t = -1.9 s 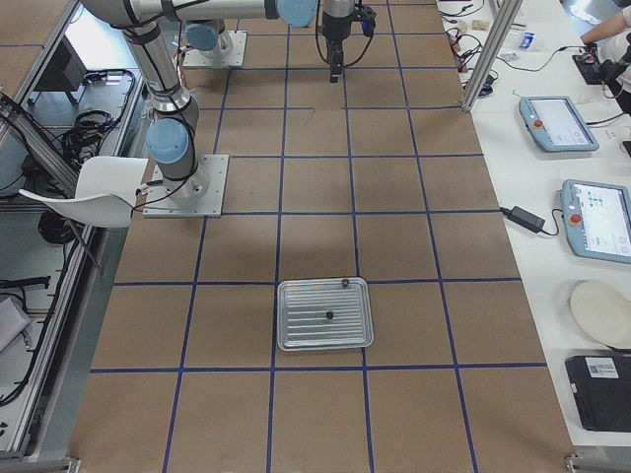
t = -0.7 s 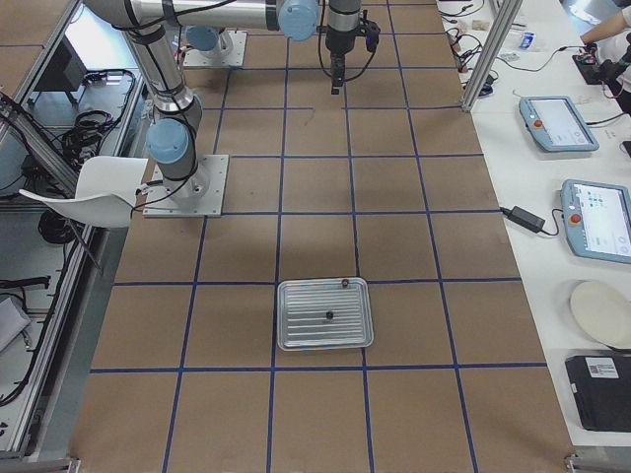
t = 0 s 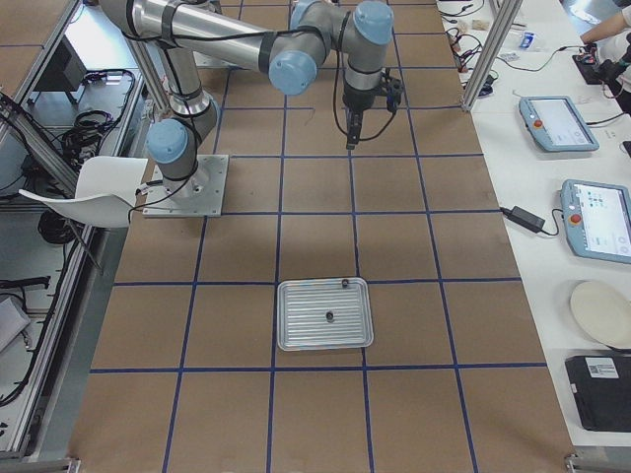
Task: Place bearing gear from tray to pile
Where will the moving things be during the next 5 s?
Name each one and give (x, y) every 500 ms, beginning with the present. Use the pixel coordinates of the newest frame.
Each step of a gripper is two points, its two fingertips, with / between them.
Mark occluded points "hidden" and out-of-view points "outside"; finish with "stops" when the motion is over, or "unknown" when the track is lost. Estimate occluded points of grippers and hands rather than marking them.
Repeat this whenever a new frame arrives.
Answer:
robot's right gripper: (352, 131)/(351, 155) (349, 198)/(351, 225) (335, 272)/(341, 302) (331, 299)/(340, 324) (329, 302)/(337, 325) (327, 304)/(334, 325) (326, 308)/(331, 324) (322, 315)/(325, 323) stops

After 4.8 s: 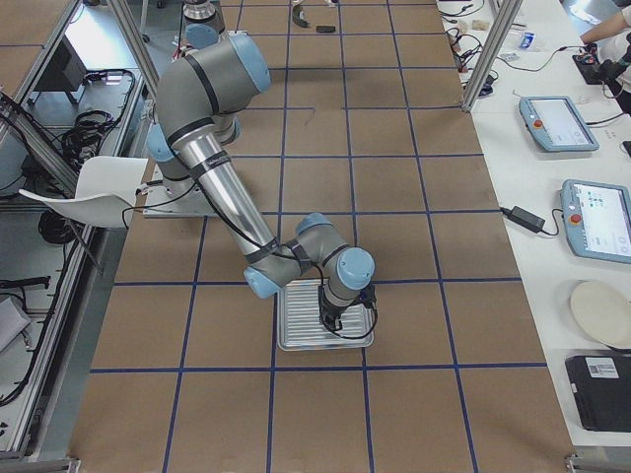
robot's right gripper: (323, 319)/(323, 320) (324, 318)/(324, 319) (327, 304)/(333, 325) (328, 308)/(332, 322) (325, 314)/(327, 322) (336, 295)/(337, 303) (364, 218)/(366, 224) (347, 143)/(347, 147) (315, 96)/(315, 100) (309, 84)/(308, 89) (338, 82)/(334, 99)

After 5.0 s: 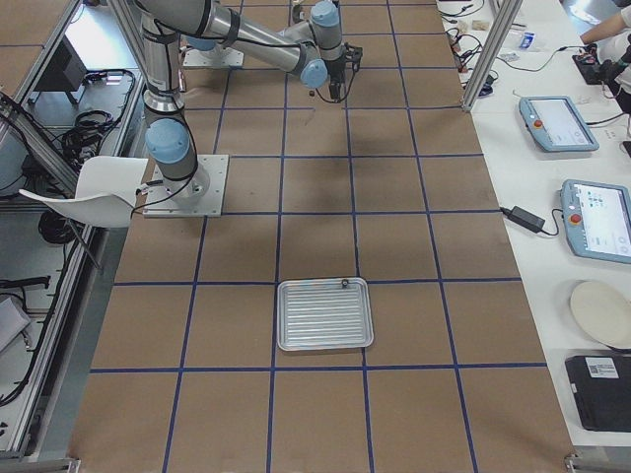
small dark bearing gear: (312, 94) hidden hidden hidden hidden (312, 93) (319, 87) (333, 55) hidden hidden hidden
robot's left gripper: outside/(336, 8) (328, 29)/(328, 42) (319, 63)/(318, 76) (315, 79)/(313, 92) (313, 85)/(311, 96) (312, 88)/(311, 96) (317, 87)/(316, 90) (336, 54)/(336, 58) (339, 19)/(339, 22) (327, 6)/(328, 9) (328, 12)/(329, 15)
robot's right gripper: (341, 84)/(338, 102) (354, 126)/(354, 146) (349, 179)/(354, 202) (329, 223)/(343, 247) (319, 254)/(340, 275) (329, 280)/(356, 293) (337, 287)/(365, 297) (333, 285)/(361, 294) (334, 282)/(359, 291) (334, 282)/(358, 289) (336, 282)/(352, 287)

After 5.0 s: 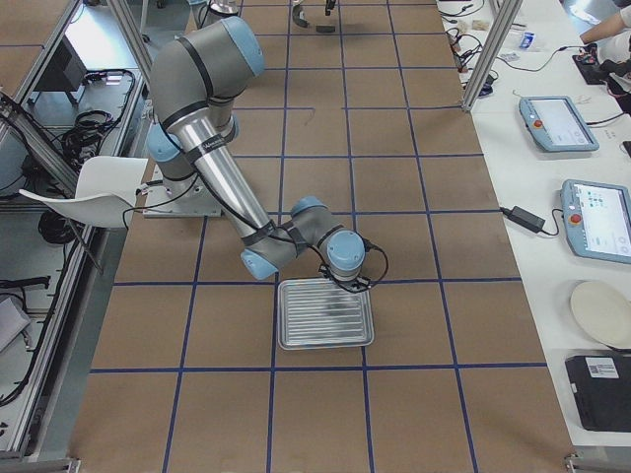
small dark bearing gear: hidden hidden hidden (373, 197) (362, 136) (354, 117) (346, 103) (338, 92) (334, 91) stops
robot's left gripper: (328, 12)/(329, 15) (328, 16)/(329, 18) (328, 17)/(328, 20) (327, 15)/(327, 20) (329, 6)/(330, 17) (336, 3)/(338, 14) (339, 2)/(340, 14) (341, 9)/(340, 21) (345, 33)/(344, 45) (344, 58)/(342, 70) (340, 76)/(338, 88)
robot's right gripper: (336, 282)/(352, 287) (343, 280)/(350, 283) (354, 250)/(362, 253) (368, 194)/(374, 197) (358, 130)/(363, 133) (333, 96)/(336, 99) (323, 83)/(325, 90) (343, 75)/(349, 91) (360, 47)/(367, 65) (352, 48)/(357, 66) (337, 59)/(339, 78)

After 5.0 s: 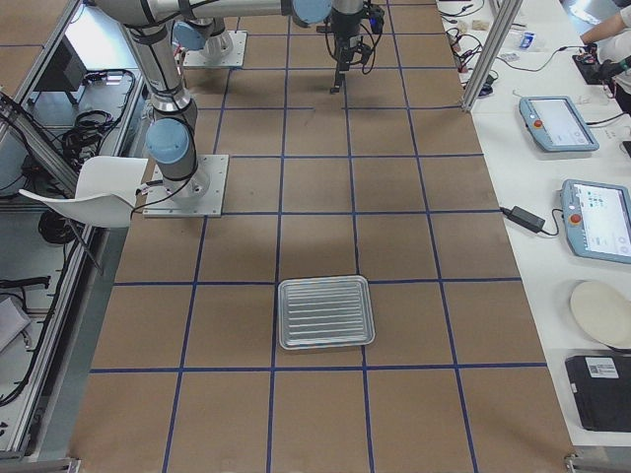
robot's left gripper: (339, 77)/(337, 90) (337, 85)/(336, 95) (334, 86)/(333, 94) (333, 88)/(332, 94) (338, 85)/(337, 87) (351, 48)/(351, 49) (345, 9)/(345, 11) outside (332, 4)/(332, 6) (329, 9)/(329, 10) (327, 12)/(327, 13)
robot's right gripper: (337, 60)/(340, 78) (338, 68)/(340, 87) (339, 72)/(340, 91) (341, 70)/(342, 89) (342, 69)/(342, 88) (342, 68)/(340, 87) (335, 66)/(334, 86) stops

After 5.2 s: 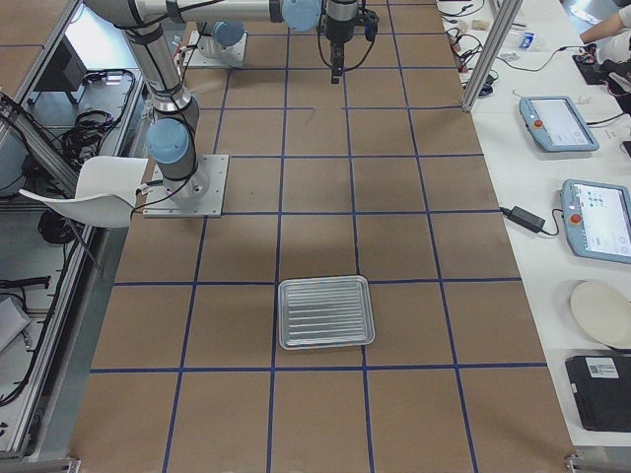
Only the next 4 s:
robot's left gripper: (326, 12)/(326, 14) (325, 16)/(325, 17) (326, 13)/(326, 18) (334, 3)/(335, 10) outside outside/(345, 0) outside/(337, 5) outside/(328, 0) outside/(327, 1)

